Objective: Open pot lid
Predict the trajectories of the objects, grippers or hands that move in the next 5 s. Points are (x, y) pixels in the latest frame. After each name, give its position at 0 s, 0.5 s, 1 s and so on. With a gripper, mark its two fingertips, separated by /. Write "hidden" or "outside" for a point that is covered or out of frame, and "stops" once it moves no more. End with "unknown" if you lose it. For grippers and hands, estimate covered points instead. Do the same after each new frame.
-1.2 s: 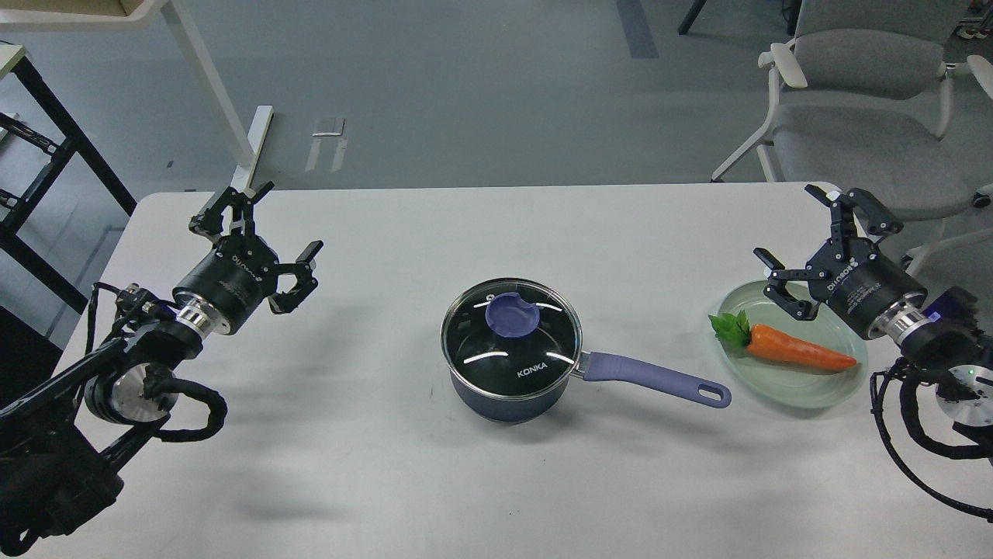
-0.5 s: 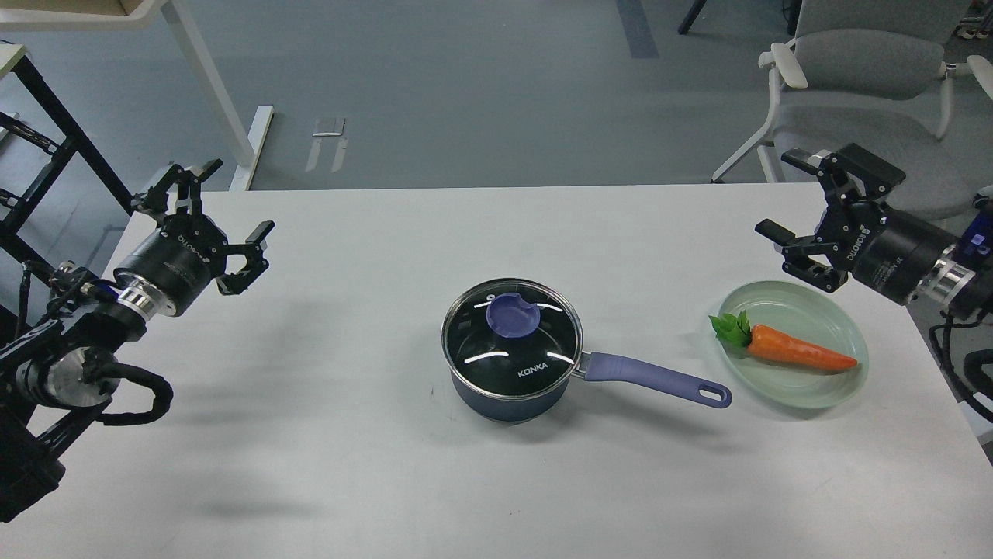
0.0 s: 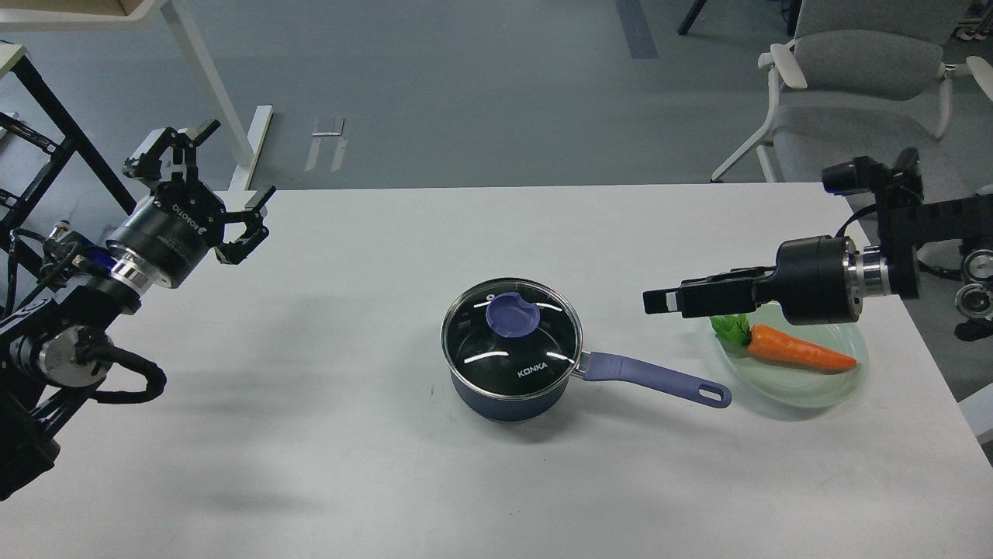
glass lid with purple knob: (512, 337) (512, 337) (514, 337) (514, 336) (514, 334) (514, 332) (516, 333) (518, 332) (520, 331) (518, 315) (434, 293)
robot's left gripper: (211, 126)/(263, 185) (208, 120)/(260, 180) (239, 109)/(285, 172) (245, 109)/(290, 172) (258, 113)/(298, 176) (432, 138)/(409, 152) (543, 309)/(515, 251) (537, 336)/(510, 281) (535, 334)/(514, 292) (537, 319)/(526, 296) (476, 254)/(462, 231)
robot's right gripper: (650, 291)/(685, 284) (630, 386)/(653, 333) (653, 408)/(668, 361) (647, 394)/(656, 367) (649, 391)/(655, 375) (648, 391)/(654, 374) (650, 395)/(655, 378) stops

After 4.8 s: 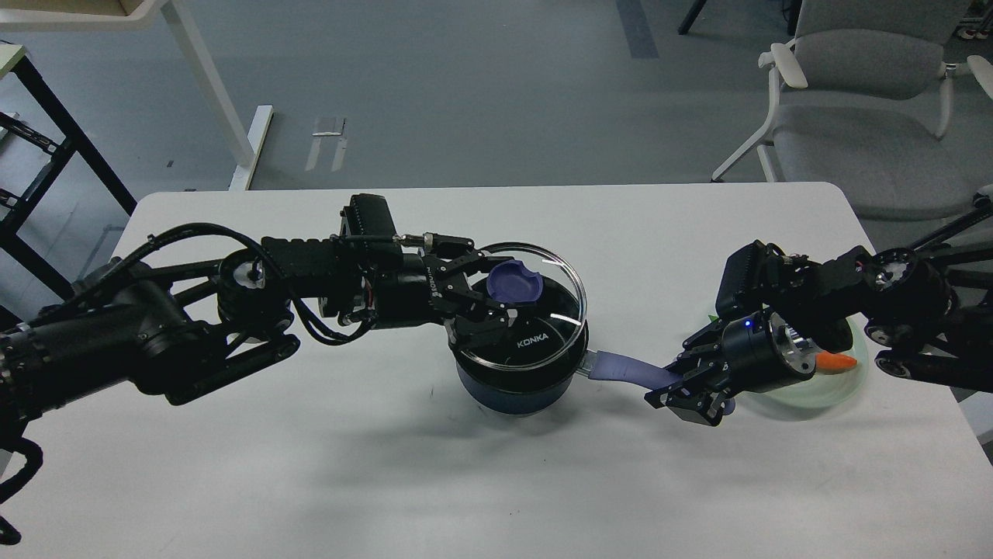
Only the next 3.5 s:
glass lid with purple knob: (517, 306) (352, 280) (284, 334) (268, 359) (267, 372) stops
robot's left gripper: (531, 303)/(519, 279) (364, 249)/(349, 228) (280, 328)/(262, 309) (278, 355)/(258, 333) (278, 376)/(244, 341) (281, 333)/(238, 304) (257, 201)/(240, 239) (191, 115)/(219, 181)
robot's right gripper: (653, 398)/(659, 380) (653, 397)/(659, 380) (651, 397)/(658, 380) (652, 397)/(658, 379) (652, 397)/(659, 379) (651, 398)/(659, 377) (651, 390)/(673, 337) (671, 175)/(707, 185)

